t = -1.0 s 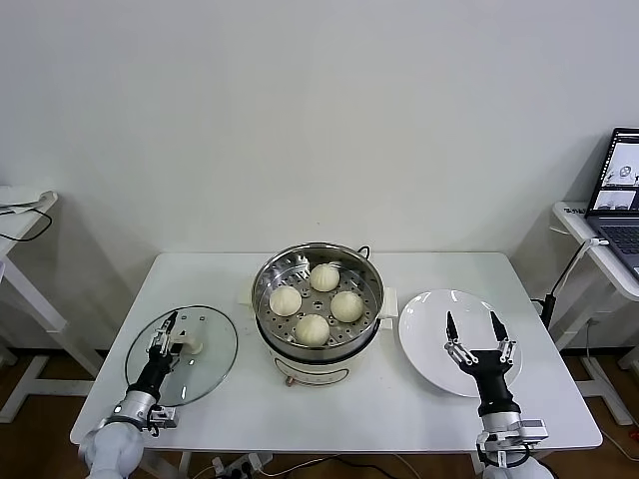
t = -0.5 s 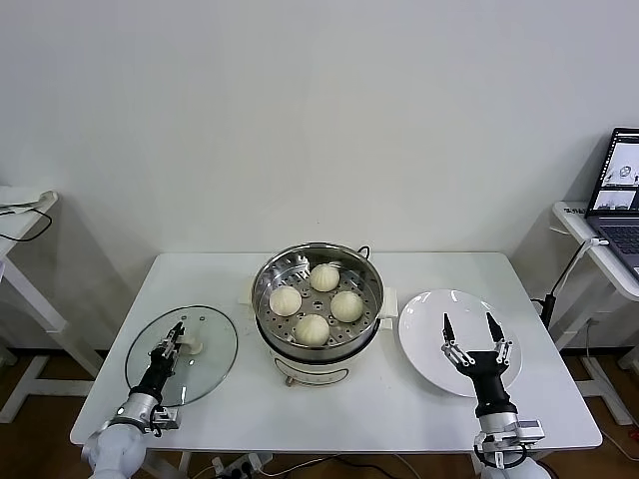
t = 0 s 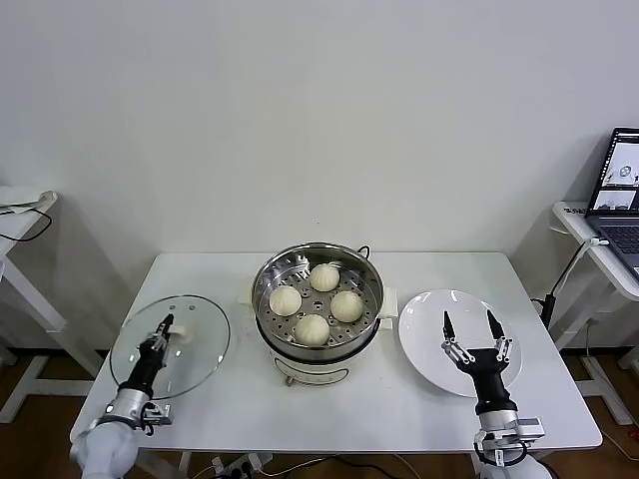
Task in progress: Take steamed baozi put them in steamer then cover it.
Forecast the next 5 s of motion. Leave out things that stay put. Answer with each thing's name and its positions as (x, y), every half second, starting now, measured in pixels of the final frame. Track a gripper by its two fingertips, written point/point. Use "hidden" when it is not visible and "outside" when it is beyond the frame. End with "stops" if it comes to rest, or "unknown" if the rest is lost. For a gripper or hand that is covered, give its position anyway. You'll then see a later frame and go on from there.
glass lid with white handle: (170, 347) (165, 323) (193, 304) (257, 292) (295, 287) (311, 285) (316, 288) (319, 291) stops
robot's left gripper: (172, 313)/(174, 316) (144, 285)/(146, 288) (187, 260)/(188, 264) (253, 249)/(254, 254) (296, 245)/(297, 250) (311, 242)/(311, 247) (319, 248)/(319, 252) (321, 250)/(321, 254) stops
robot's right gripper: (493, 312)/(451, 312) (497, 306)/(455, 307) (504, 309)/(461, 308) (506, 316)/(463, 314) (503, 320)/(459, 318) (502, 322)/(458, 321) (500, 322)/(457, 321) (497, 322)/(454, 321) (495, 321)/(452, 321) stops

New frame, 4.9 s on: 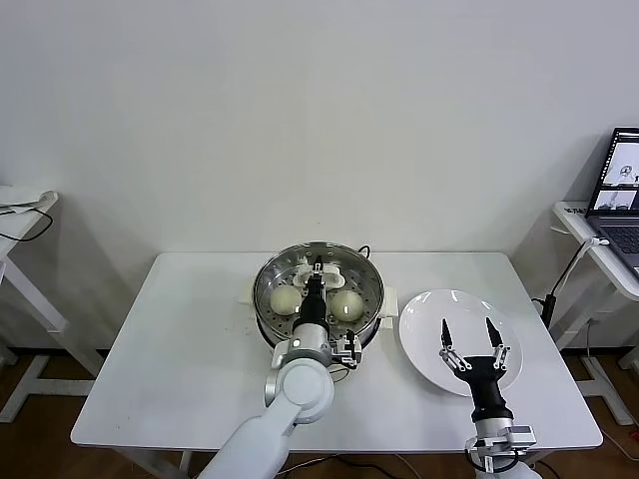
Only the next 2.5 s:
robot's left gripper: (320, 254)/(321, 259) (320, 252)/(321, 267) (303, 253)/(308, 282) (245, 250)/(271, 279) (179, 280)/(225, 297) (165, 296)/(214, 307)

